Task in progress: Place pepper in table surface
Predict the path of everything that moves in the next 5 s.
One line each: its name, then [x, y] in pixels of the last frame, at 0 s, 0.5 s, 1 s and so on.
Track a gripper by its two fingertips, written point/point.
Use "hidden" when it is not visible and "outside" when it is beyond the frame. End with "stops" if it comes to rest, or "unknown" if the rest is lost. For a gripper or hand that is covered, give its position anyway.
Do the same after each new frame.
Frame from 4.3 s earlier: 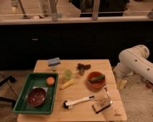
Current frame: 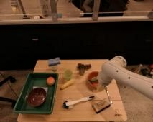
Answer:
robot's right gripper: [98, 90]/[97, 78] [97, 87]/[96, 85] [99, 90]/[99, 87] [98, 90]/[97, 77] [98, 89]/[96, 73] [97, 86]/[96, 70] [97, 83]/[95, 68] [99, 83]/[96, 68] [100, 82]/[98, 70] [100, 83]/[97, 72] [98, 83]/[95, 73]

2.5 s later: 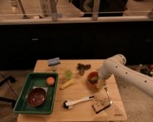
robot's right gripper: [97, 86]/[96, 70] [97, 83]/[95, 68] [99, 83]/[96, 68] [100, 82]/[98, 70] [100, 83]/[97, 72] [98, 83]/[95, 73] [96, 79]/[95, 77] [96, 78]/[96, 78] [97, 80]/[96, 77] [99, 85]/[95, 73] [99, 86]/[95, 73]

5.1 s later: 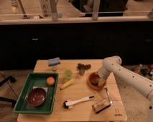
green pepper: [98, 81] [98, 81] [98, 81] [98, 81] [98, 80] [98, 78] [99, 77] [99, 77] [99, 78] stops
robot's right gripper: [99, 86]/[95, 73] [98, 85]/[94, 73] [97, 81]/[95, 77] [96, 80]/[95, 79] [96, 79]/[96, 78] [97, 78]/[97, 77] [98, 77]/[98, 76] [98, 79]/[97, 75] [98, 78]/[97, 75] [98, 77]/[98, 76] [98, 79]/[98, 77]

